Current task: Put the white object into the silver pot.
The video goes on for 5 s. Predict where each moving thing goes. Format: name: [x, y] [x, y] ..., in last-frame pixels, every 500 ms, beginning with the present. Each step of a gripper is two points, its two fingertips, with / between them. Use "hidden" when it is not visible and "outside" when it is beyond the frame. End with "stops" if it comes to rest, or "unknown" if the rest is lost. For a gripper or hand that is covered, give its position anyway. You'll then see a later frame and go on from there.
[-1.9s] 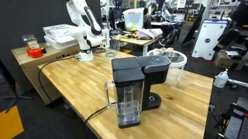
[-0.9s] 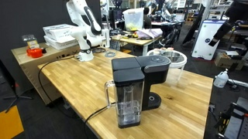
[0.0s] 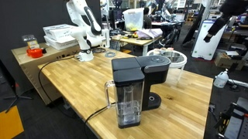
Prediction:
gripper: [212, 34]/[206, 40] [200, 30]/[193, 35] [200, 30]/[193, 34] [198, 28]/[191, 32] [191, 28]/[182, 31] [186, 32]/[176, 36] [186, 32]/[176, 36] [189, 29]/[178, 32] [184, 31]/[173, 33] [184, 31]/[173, 33] [179, 34]/[169, 35]

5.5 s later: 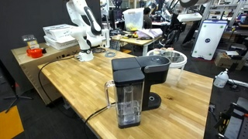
gripper: [177, 37]/[167, 39] [179, 39]/[168, 41] [178, 42]/[167, 42] [181, 43]/[170, 44] [179, 46]/[168, 48] [176, 48]/[166, 49] [176, 48]/[166, 49] [175, 48]/[166, 50] [175, 48]/[165, 50] [174, 50]/[164, 52] [171, 52]/[166, 53]

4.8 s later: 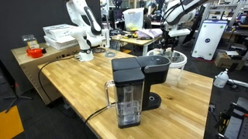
small white coffee pod: [168, 52] [168, 52] [168, 50] [168, 46] [170, 43] [174, 44] [176, 47] [176, 50] [175, 52] [175, 55] [174, 56]
gripper: [172, 51]/[165, 53] [171, 52]/[166, 53] [170, 49]/[165, 50] [171, 47]/[165, 47] [173, 41]/[167, 42] [176, 44]/[171, 45] [181, 44]/[175, 45] [178, 49]/[172, 50] [178, 51]/[173, 52] [179, 50]/[172, 51] [179, 47]/[169, 49]

